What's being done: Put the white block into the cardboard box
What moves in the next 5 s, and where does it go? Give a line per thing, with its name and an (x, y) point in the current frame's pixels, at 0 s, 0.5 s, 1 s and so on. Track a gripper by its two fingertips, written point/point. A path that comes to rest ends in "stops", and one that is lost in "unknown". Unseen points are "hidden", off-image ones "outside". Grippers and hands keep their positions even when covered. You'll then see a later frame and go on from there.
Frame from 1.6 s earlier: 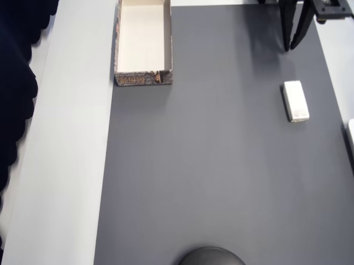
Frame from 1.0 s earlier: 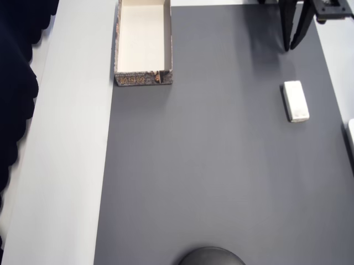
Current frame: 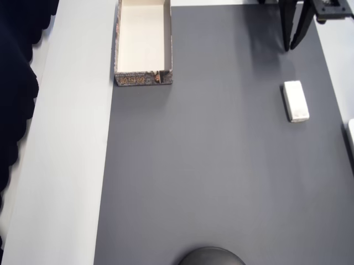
black robot gripper: (287, 51)/(291, 49) (287, 51)/(291, 49) (286, 49)/(291, 48) (285, 43)/(290, 41) (289, 46)/(295, 45) (293, 60)/(298, 59) (295, 74)/(302, 73) (296, 81)/(307, 80) (297, 88)/(312, 88) (293, 91)/(315, 90) (287, 92)/(317, 90)

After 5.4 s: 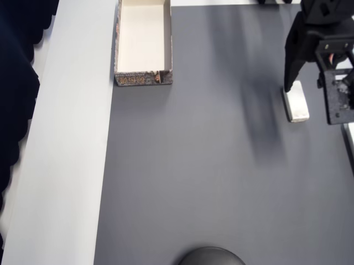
white block: (296, 101) (296, 101) (296, 101) (296, 101) (296, 101) (296, 101) (296, 101) (296, 101) (294, 99) (294, 90) (277, 45)
black robot gripper: (287, 92)/(319, 88) (285, 93)/(319, 88) (282, 99)/(315, 92) (282, 107)/(313, 99) (284, 110)/(312, 102) (283, 110)/(309, 103) (283, 110)/(307, 103) (285, 109)/(306, 100) (284, 103)/(304, 98) (283, 92)/(303, 88) (265, 45)/(287, 44)

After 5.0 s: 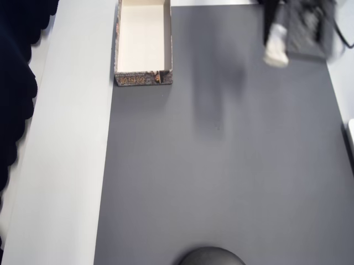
white block: (277, 45) (214, 15) (159, 5) (151, 9) (148, 12) (141, 28) (138, 37) (136, 40) (140, 43) stops
black robot gripper: (265, 45)/(287, 44) (203, 14)/(223, 18) (150, 3)/(169, 9) (141, 8)/(160, 12) (138, 13)/(156, 13) (131, 29)/(150, 28) (129, 38)/(147, 37) (128, 41)/(146, 40) (130, 44)/(151, 43) (128, 42)/(155, 40) (125, 37)/(158, 37)

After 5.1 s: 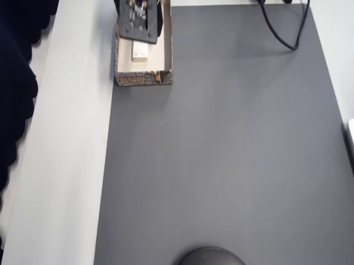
black robot gripper: (124, 36)/(158, 36) (170, 28)/(192, 29) (216, 20)/(227, 21) (262, 27)/(268, 27) (288, 36)/(294, 34) (293, 42)/(298, 41) (291, 51)/(296, 49) (291, 54)/(296, 52) (290, 56)/(295, 54) stops

